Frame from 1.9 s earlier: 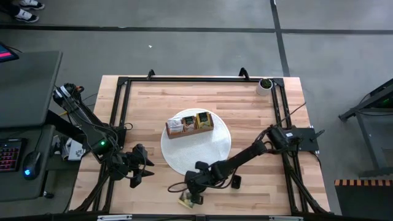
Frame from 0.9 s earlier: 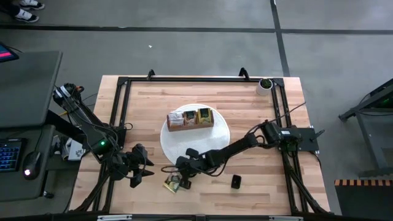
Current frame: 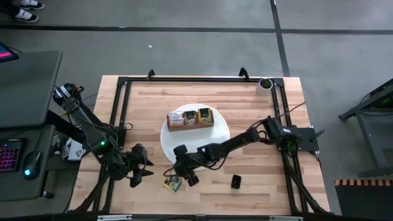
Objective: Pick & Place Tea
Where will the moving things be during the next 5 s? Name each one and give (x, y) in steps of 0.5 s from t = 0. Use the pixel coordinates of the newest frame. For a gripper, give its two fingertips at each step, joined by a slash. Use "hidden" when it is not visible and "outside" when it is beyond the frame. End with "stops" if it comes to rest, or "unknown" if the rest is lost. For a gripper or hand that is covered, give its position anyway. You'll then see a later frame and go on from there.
robot's left gripper: (153, 166)/(154, 174) (155, 163)/(157, 171) (160, 170)/(162, 178) (161, 170)/(163, 177) (161, 172)/(164, 178) (159, 169)/(164, 171) (163, 174)/(169, 175) (166, 172)/(172, 173) (167, 172)/(170, 173) stops
robot's right gripper: (177, 176)/(174, 168) (176, 174)/(175, 166) (181, 173)/(181, 173) (178, 172)/(178, 172) (179, 173)/(179, 173) (178, 173)/(178, 173) stops

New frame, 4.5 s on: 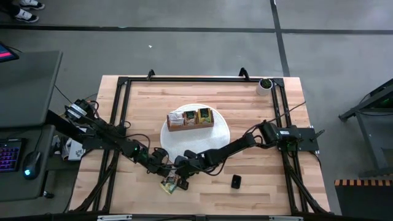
yellow tea packet: (169, 185) (168, 183) (167, 180) (167, 176) (165, 173) stops
brown tea packet: (172, 179) (171, 177) (170, 174) (170, 171) (168, 170) (166, 169) (163, 169) (161, 168) (162, 168) stops
robot's left gripper: (168, 172)/(168, 172) (168, 172)/(168, 172) (168, 169)/(168, 169) (167, 167)/(167, 167) (166, 166)/(166, 166) (160, 171)/(160, 171) (158, 167)/(158, 167) (158, 166)/(158, 166) (160, 165)/(160, 165) stops
robot's right gripper: (177, 173)/(177, 173) (176, 172)/(176, 172) (176, 176)/(176, 176) (175, 181)/(175, 181) (175, 184)/(175, 184) (182, 184)/(182, 184) (180, 173)/(180, 172) (170, 169)/(170, 161) (167, 168)/(167, 160) (167, 167)/(167, 161) (165, 161)/(165, 161)

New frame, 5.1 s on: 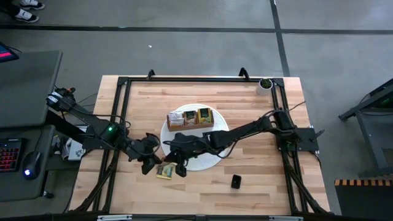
brown tea packet: (163, 165) (161, 164) (161, 160) (170, 142) (175, 133) (178, 131) (180, 130) (180, 133) (182, 132) (181, 130) (183, 127)
robot's left gripper: (162, 162)/(162, 162) (160, 160)/(160, 160) (156, 148)/(156, 148) (156, 130)/(156, 130) (161, 122)/(161, 122) (170, 122)/(171, 125) (173, 127)/(173, 134) (176, 130)/(177, 138) (176, 131)/(176, 131) stops
robot's right gripper: (164, 160)/(164, 160) (164, 161)/(164, 161) (164, 159)/(164, 159) (163, 143)/(163, 143) (191, 134)/(191, 133) (190, 130)/(190, 129) (190, 131)/(190, 131) (189, 133)/(189, 133) (189, 134)/(189, 134) (189, 136)/(189, 132) (199, 126)/(203, 116)

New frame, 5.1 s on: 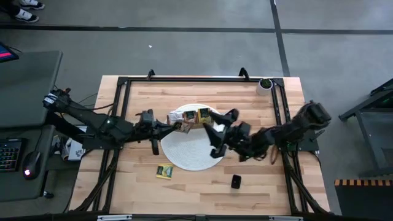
brown tea packet: (183, 126) (188, 117) (190, 114) (190, 116) stops
robot's left gripper: (176, 127)/(176, 127) (180, 114)/(180, 114) (188, 109)/(188, 109) (189, 114)/(189, 114) (187, 114)/(187, 114) (188, 118)/(188, 118) (187, 116)/(188, 118) (184, 110)/(186, 115) (171, 122)/(171, 122) (160, 142)/(160, 142) (151, 153)/(151, 153)
robot's right gripper: (204, 122)/(209, 112) (225, 128)/(226, 115) (227, 133)/(229, 122) (227, 136)/(229, 125) (227, 136)/(229, 125) (227, 136)/(229, 125) (227, 137)/(229, 125) (227, 139)/(229, 127) (223, 145)/(224, 134) (202, 161)/(202, 154) (186, 161)/(186, 161)

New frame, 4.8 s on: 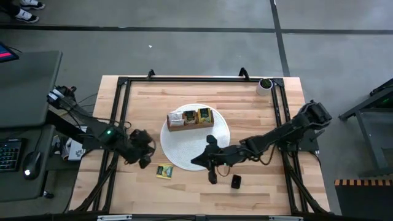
robot's left gripper: (156, 150)/(156, 150) (147, 157)/(147, 157) (145, 160)/(145, 161) (146, 161)/(146, 161) (146, 161)/(146, 161) (147, 165)/(147, 165) (149, 168)/(152, 169) (155, 170)/(160, 170) (159, 170)/(159, 170) stops
robot's right gripper: (192, 162)/(192, 161) (172, 168)/(172, 168) (164, 177)/(164, 177) (169, 172)/(169, 172) (171, 174)/(171, 174) (173, 173)/(173, 173) (173, 173)/(173, 173) (172, 173)/(172, 173) (172, 174)/(172, 174) (172, 172)/(172, 172) (174, 170)/(174, 170)

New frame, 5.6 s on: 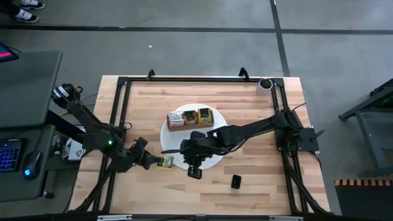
yellow tea packet: (165, 162) (171, 129) (178, 102) (191, 99) (199, 109) (205, 114) (205, 115) stops
robot's left gripper: (161, 161)/(161, 161) (167, 130)/(167, 130) (169, 98)/(169, 98) (189, 89)/(189, 89) (200, 103)/(200, 103) (206, 110)/(206, 110) (205, 111)/(205, 111) (205, 110)/(205, 110) (205, 112)/(205, 112) (207, 112)/(207, 112) (207, 108)/(207, 114)
robot's right gripper: (185, 163)/(185, 160) (195, 159)/(195, 158) (212, 150)/(212, 148) (238, 138)/(238, 138) (258, 139)/(258, 139) (259, 145)/(259, 145) (257, 148)/(257, 148) stops

